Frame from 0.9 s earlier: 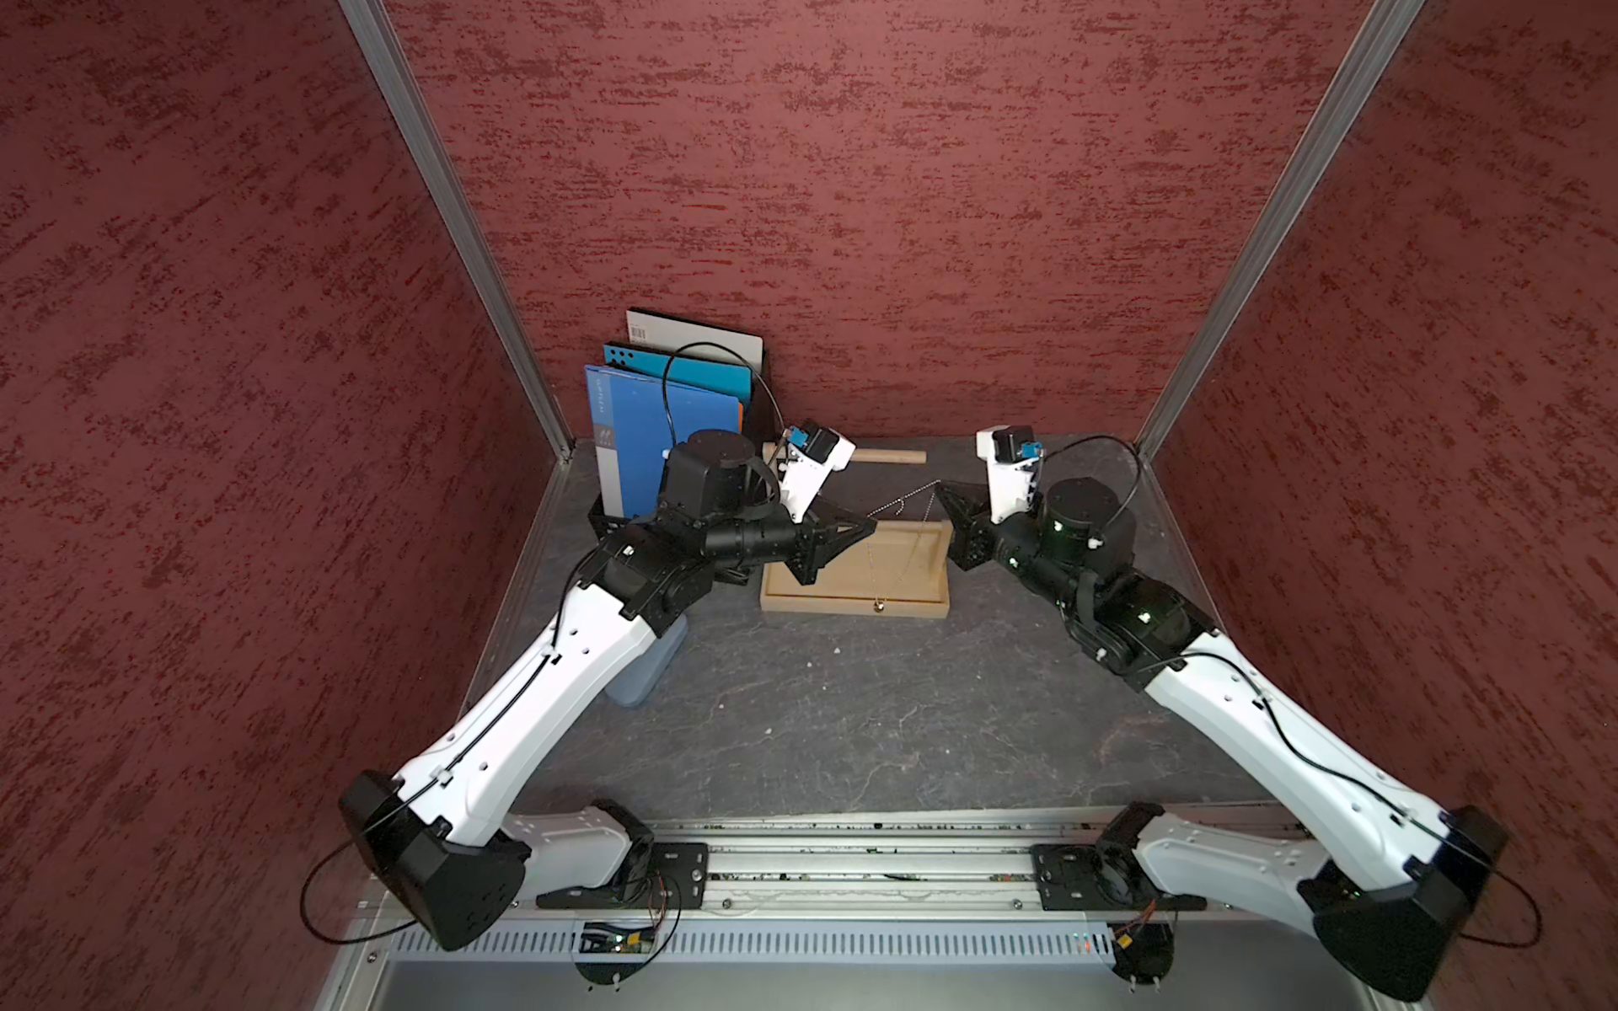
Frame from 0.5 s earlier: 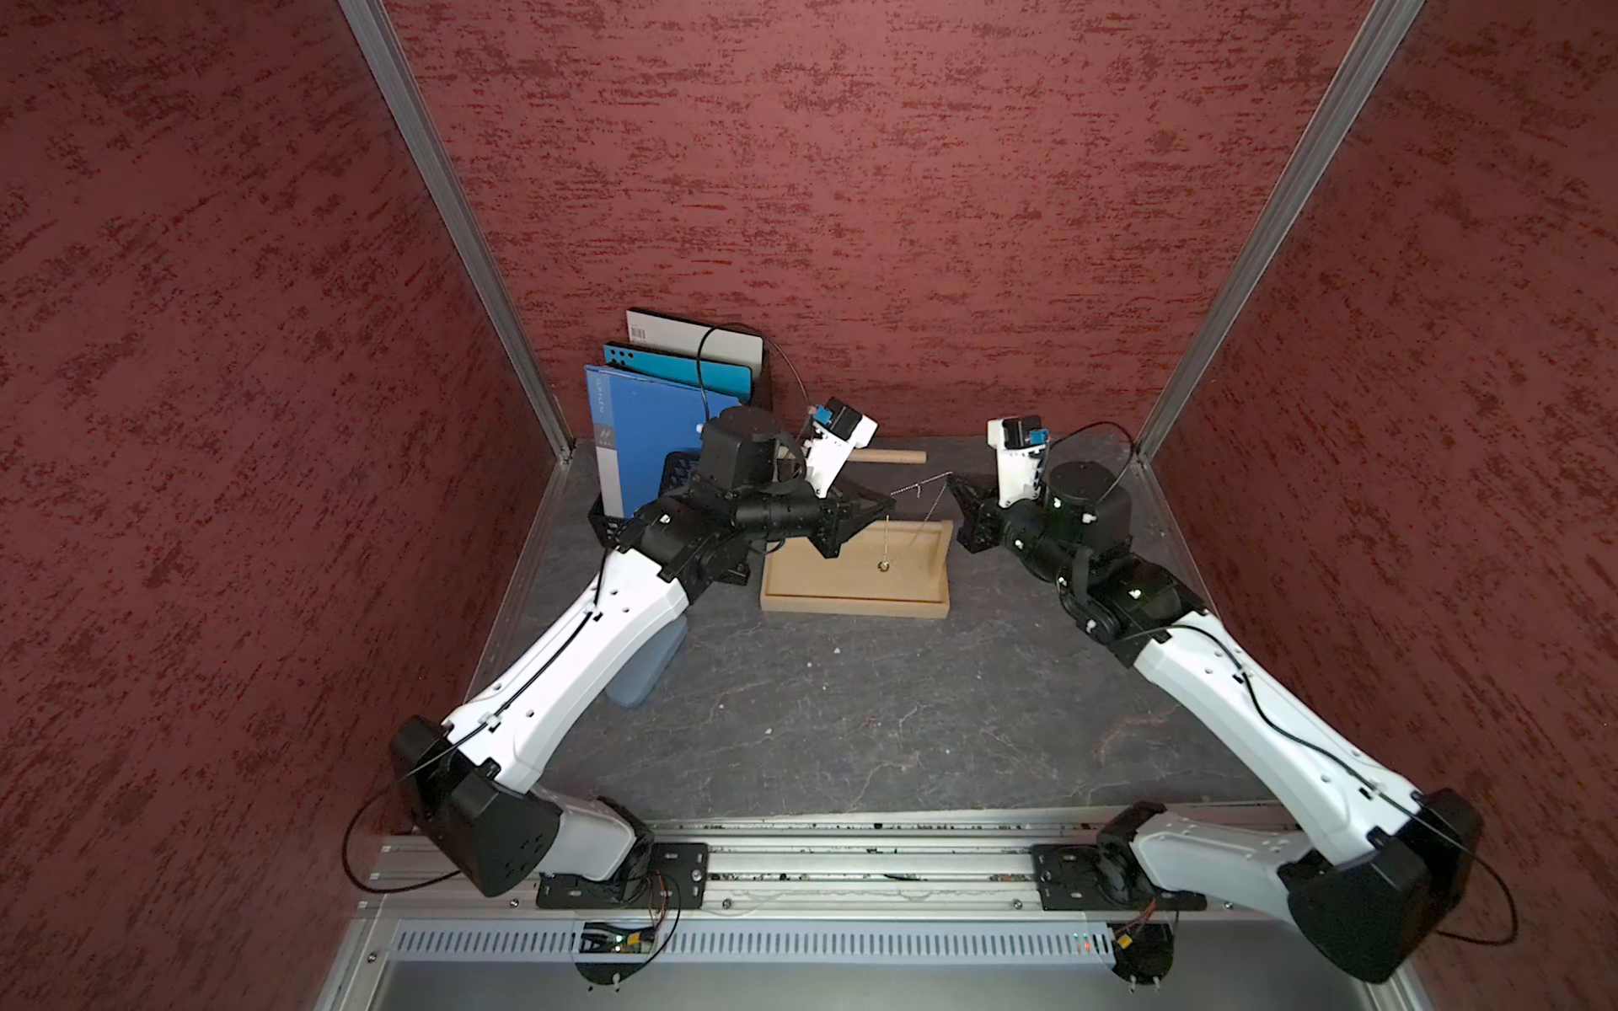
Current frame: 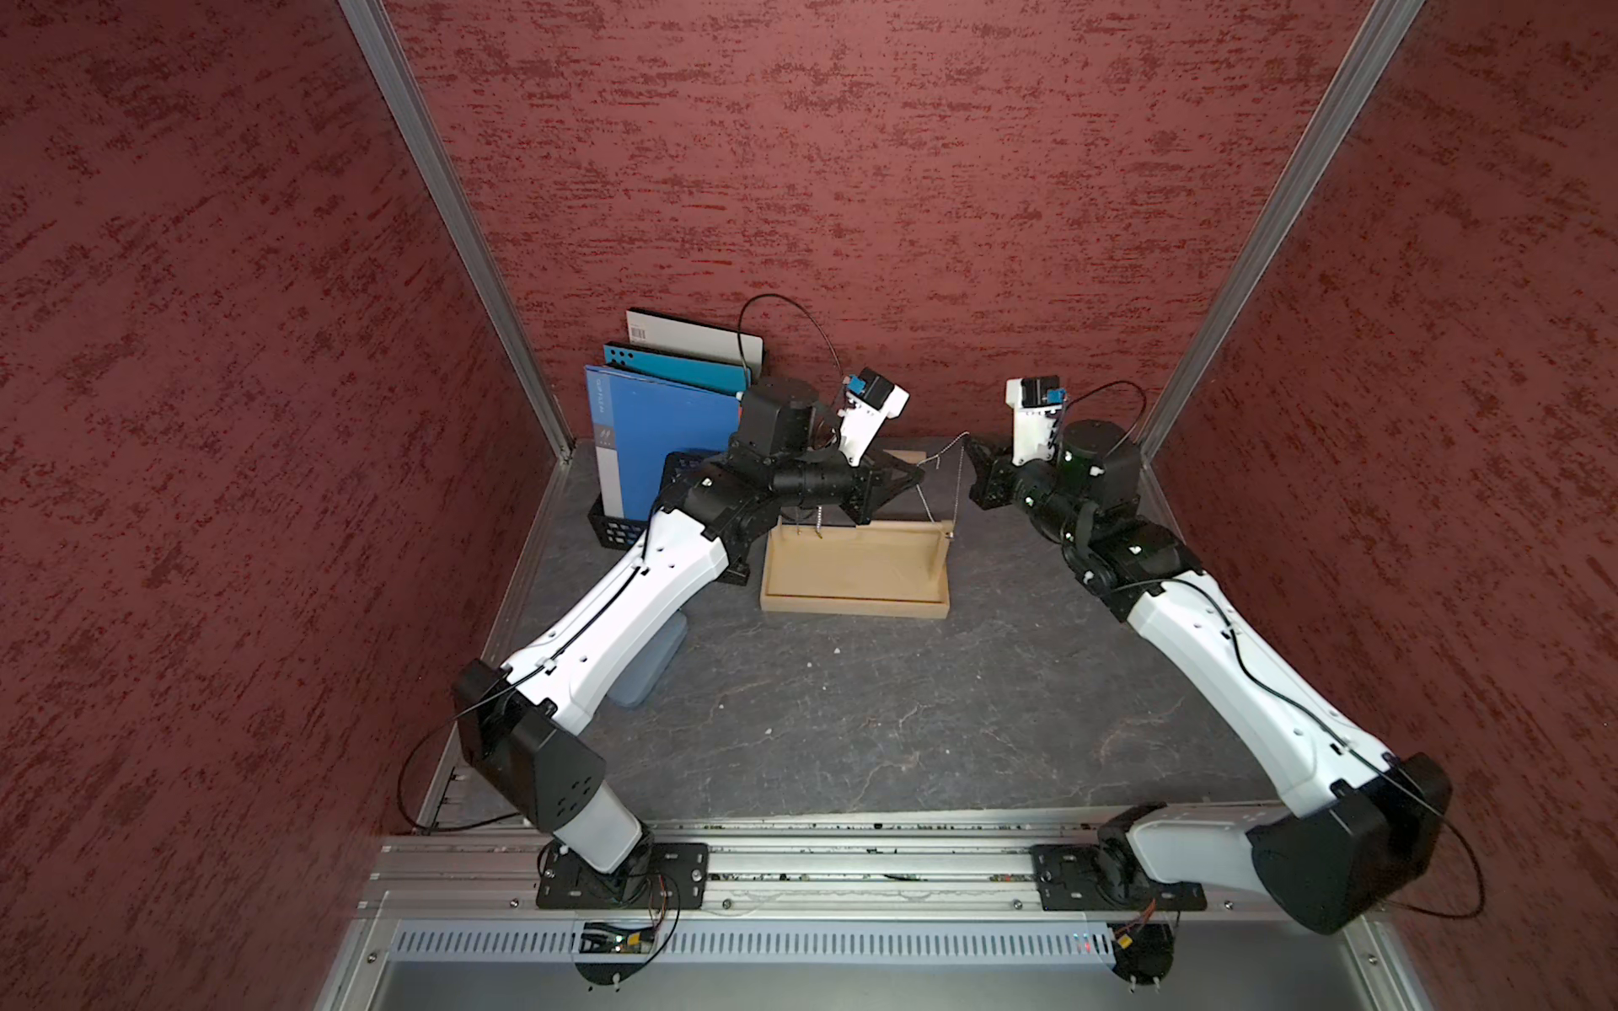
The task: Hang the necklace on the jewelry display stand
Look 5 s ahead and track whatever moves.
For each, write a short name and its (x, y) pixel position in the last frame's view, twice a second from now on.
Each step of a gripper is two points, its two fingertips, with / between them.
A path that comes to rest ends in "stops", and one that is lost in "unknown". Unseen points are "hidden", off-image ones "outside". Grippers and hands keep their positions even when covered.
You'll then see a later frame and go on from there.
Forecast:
thin chain necklace with pendant: (946, 478) (941, 470) (946, 457) (950, 444) (935, 438) (913, 449) (890, 454) (865, 485) (844, 493) stops
robot's left gripper: (922, 475)/(922, 475) (937, 445)/(937, 445) (951, 446)/(951, 446) (956, 439)/(956, 439) (943, 437)/(943, 437) (915, 448)/(915, 448) (889, 443)/(889, 443) (867, 451)/(867, 451) (849, 458)/(849, 458) (849, 478)/(849, 478) (851, 482)/(851, 482)
robot's right gripper: (967, 439)/(968, 439) (972, 434)/(972, 434) (975, 421)/(976, 421) (968, 402)/(969, 402) (952, 394)/(952, 394) (932, 388)/(932, 388) (911, 388)/(911, 388) (891, 428)/(897, 427) (869, 437)/(876, 434) stops

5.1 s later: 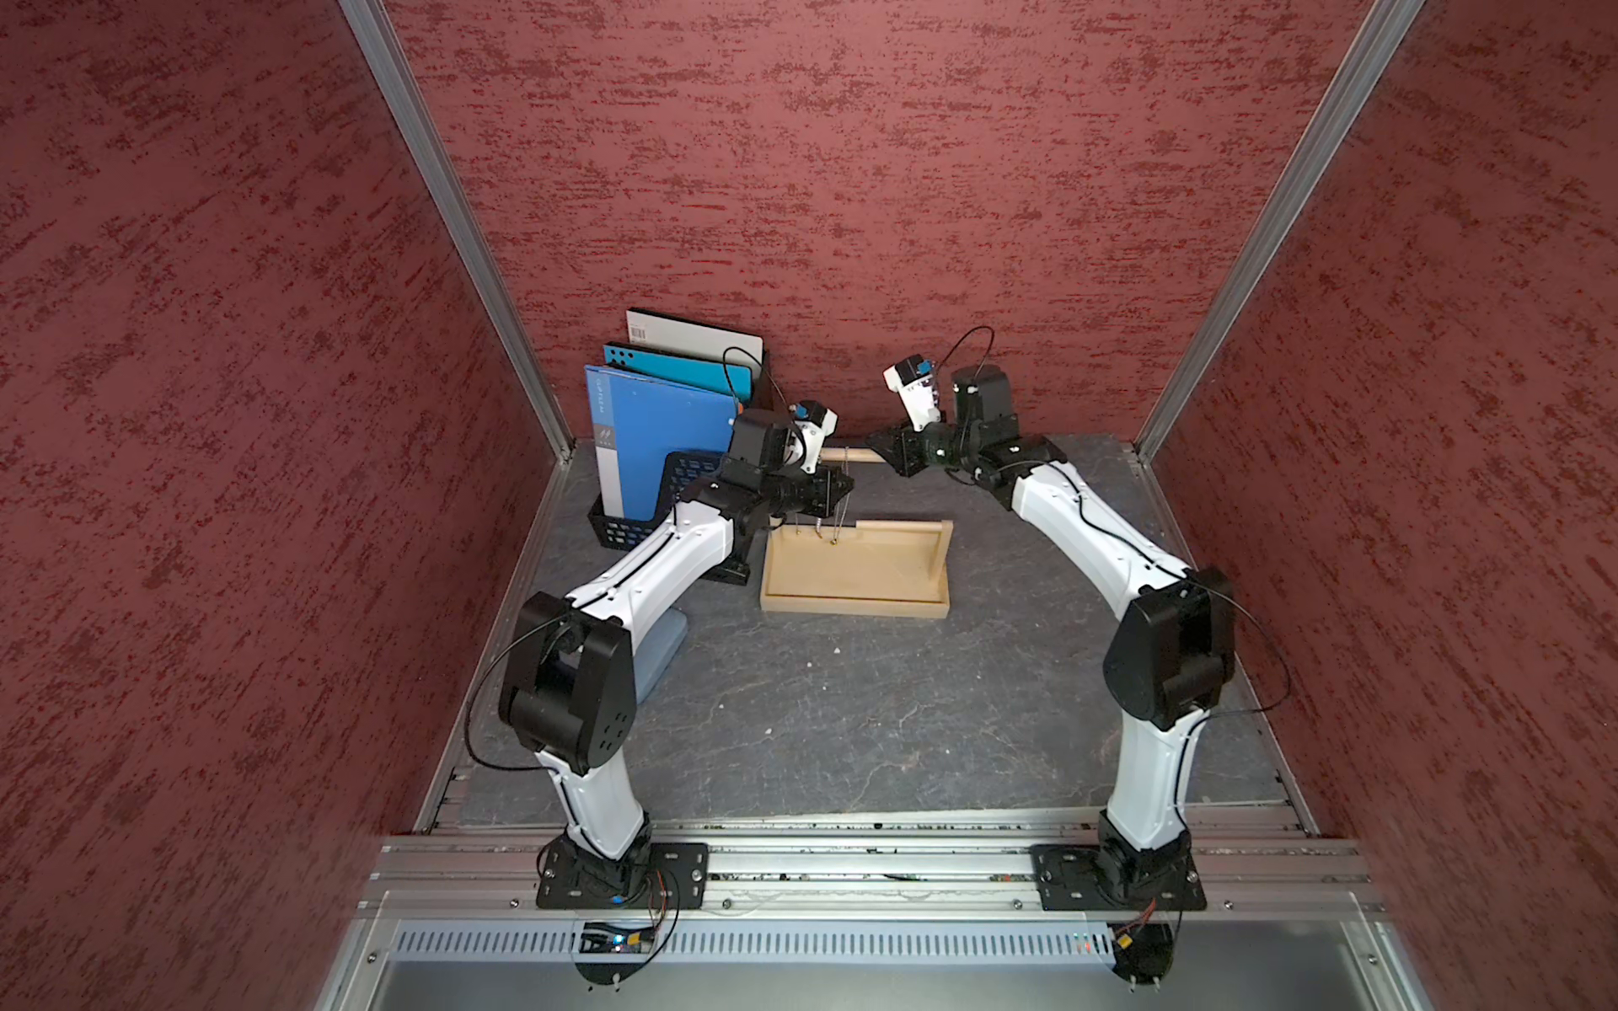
robot's left gripper: (851, 483)/(851, 483) (849, 486)/(854, 487) (839, 474)/(857, 479) (787, 422)/(816, 435) (603, 506)/(675, 506) (611, 612)/(675, 604) (633, 627)/(693, 626) (628, 601)/(687, 597) (616, 590)/(673, 579) (645, 568)/(700, 567) (640, 560)/(696, 559)
robot's right gripper: (867, 437)/(875, 433) (869, 435)/(877, 431) (882, 437)/(897, 430) (934, 455)/(962, 448) (1001, 513)/(1067, 515) (1023, 594)/(1089, 594) (1021, 579)/(1084, 579) (1040, 559)/(1101, 565) stops

